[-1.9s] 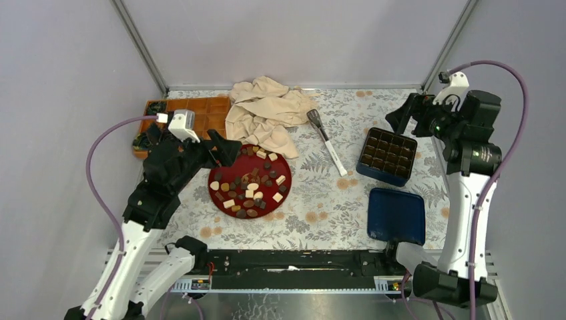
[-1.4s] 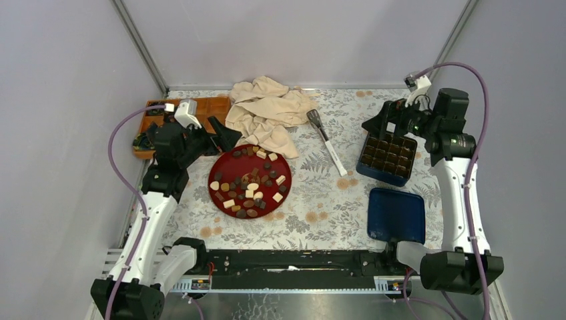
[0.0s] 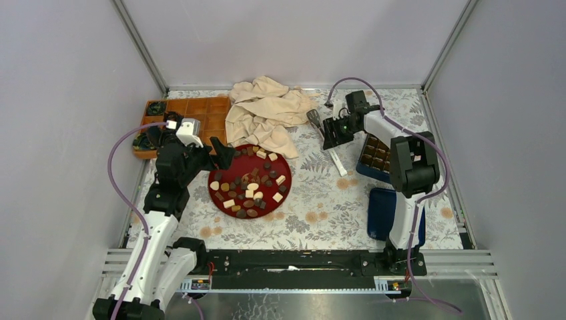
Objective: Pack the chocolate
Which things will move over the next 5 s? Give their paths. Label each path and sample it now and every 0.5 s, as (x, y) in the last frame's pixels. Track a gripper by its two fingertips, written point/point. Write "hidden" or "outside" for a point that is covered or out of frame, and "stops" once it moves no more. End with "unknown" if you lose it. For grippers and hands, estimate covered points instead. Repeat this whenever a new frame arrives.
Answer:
metal tongs with white handle: (326, 142) (324, 143) (323, 143) (322, 139) (318, 143) (312, 150) (302, 161) (291, 174) (293, 171) (295, 167) (296, 165)
robot's left gripper: (215, 147)/(237, 149) (220, 147)/(240, 151) (230, 148)/(248, 155) (273, 164)/(276, 178) (301, 158)/(309, 174) (314, 146)/(318, 154) (307, 156)/(307, 156) (301, 181)/(301, 181) (304, 179)/(304, 179) (306, 175)/(306, 175) (306, 174)/(306, 174)
robot's right gripper: (324, 148)/(333, 145) (324, 151)/(327, 150) (322, 152)/(322, 152) (325, 147)/(325, 147) (322, 164)/(322, 164) (316, 173)/(316, 173) (318, 185)/(312, 165) (308, 180)/(307, 165) (296, 184)/(296, 174) (295, 177)/(295, 177) (296, 174)/(296, 174)

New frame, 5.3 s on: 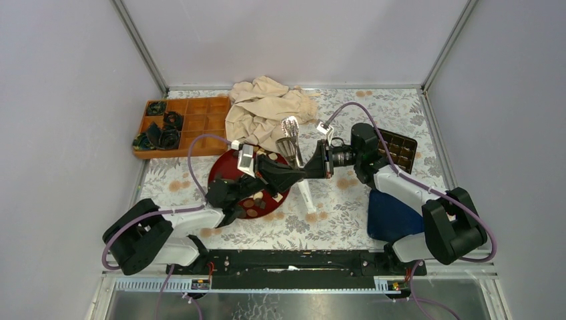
metal tongs with white handle: (297, 164) (298, 164) (289, 158) (285, 155) (294, 158) (295, 157) (295, 157) (292, 161) (297, 154) (301, 149) (299, 149)
robot's left gripper: (306, 169)/(306, 170) (306, 167)/(306, 167) (290, 162)/(290, 162) (295, 157)/(295, 157) (304, 157)/(304, 157) (302, 153)/(302, 153) (300, 152)/(300, 152) (288, 150)/(292, 157) (261, 167)/(263, 177) (252, 163)/(263, 168) (285, 166)/(292, 172)
robot's right gripper: (298, 175)/(298, 175) (299, 175)/(299, 174) (305, 178)/(303, 165) (298, 190)/(295, 175) (297, 185)/(295, 174) (296, 180)/(294, 171) (296, 178)/(294, 172) (295, 179)/(294, 174) (298, 170)/(299, 166) (302, 166)/(304, 163) (301, 166)/(302, 164)

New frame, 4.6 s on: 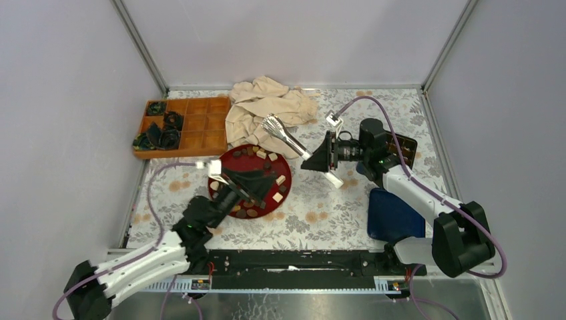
metal tongs with white handle: (301, 149) (299, 149) (299, 150) (299, 151) (300, 151) (300, 153) (300, 154) (302, 156) (306, 158) (308, 162) (307, 167)
robot's left gripper: (266, 171)/(277, 176) (289, 159)/(294, 167) (295, 148)/(299, 155) (299, 144)/(301, 148) (301, 145)/(302, 145) (297, 146)/(299, 151) (276, 161)/(278, 167) (253, 155)/(264, 161) (228, 141)/(253, 145) (210, 152)/(236, 154) (210, 151)/(235, 154)
robot's right gripper: (301, 165)/(303, 162) (302, 167)/(301, 164) (301, 167)/(301, 165) (300, 168)/(300, 166) (300, 168)/(300, 166) (301, 169)/(300, 168) (301, 171)/(301, 169) (304, 164)/(305, 161) (307, 165)/(311, 161) (313, 180)/(316, 174) (312, 182)/(316, 175)

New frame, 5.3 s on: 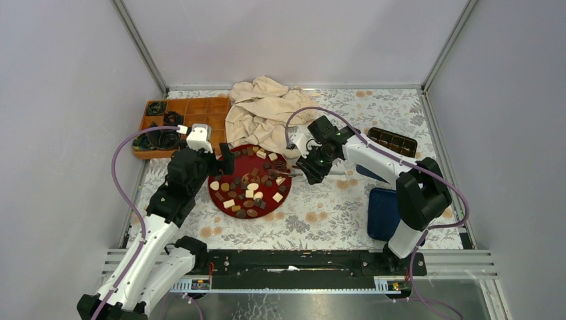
metal tongs with white handle: (307, 171) (312, 166) (326, 154) (347, 142) (388, 138) (399, 148) (398, 150) (395, 147) (390, 141) (327, 157) (308, 173)
dark chocolate piece: (272, 174) (279, 164) (293, 146) (315, 126) (366, 118) (378, 129) (377, 132) (376, 134) (375, 135) hidden (375, 135)
robot's right gripper: (310, 183)/(314, 175) (309, 184)/(312, 179) (308, 183)/(311, 178) (344, 150)/(348, 147) (396, 151)/(402, 150) (395, 158)/(401, 157) (394, 160)/(400, 160) (391, 160)/(401, 159) (387, 152)/(393, 150) (314, 172)/(316, 166) (313, 183)/(315, 177)

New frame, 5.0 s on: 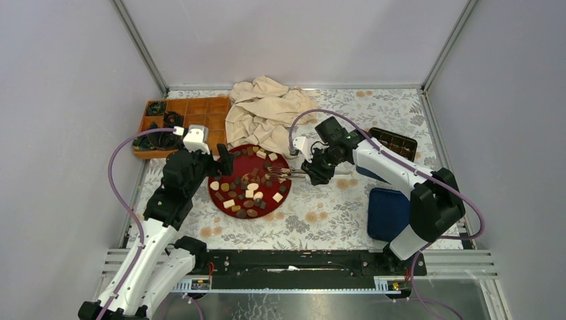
metal tongs with white handle: (308, 173) (306, 178) (304, 179) (313, 178) (348, 170) (383, 162) (402, 158) (401, 159) (400, 160) (400, 159) (396, 155)
dark chocolate piece: (269, 183) (269, 183) (269, 183) (278, 179) (317, 162) (356, 146) (377, 137) (375, 139) stops
robot's right gripper: (313, 184)/(314, 177) (311, 189)/(313, 181) (310, 189)/(311, 183) (310, 188)/(312, 183) (347, 159)/(351, 155) (399, 165)/(405, 163) (397, 169)/(403, 168) (396, 171)/(401, 169) (395, 171)/(401, 170) (395, 171)/(402, 170) (392, 166)/(398, 164)

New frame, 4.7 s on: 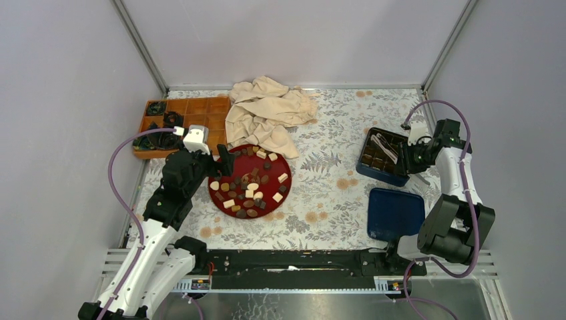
metal tongs with white handle: (400, 159) (392, 154) (376, 154) (362, 158) (345, 164) (320, 171) (304, 170) (301, 166) (299, 166) stops
robot's right gripper: (395, 171)/(401, 169) (387, 164)/(393, 162) (372, 166)/(376, 162) (362, 168)/(366, 164) (346, 178)/(348, 172) (321, 183)/(322, 176) (309, 178)/(310, 171) (307, 178)/(308, 170) (303, 177)/(304, 169) stops

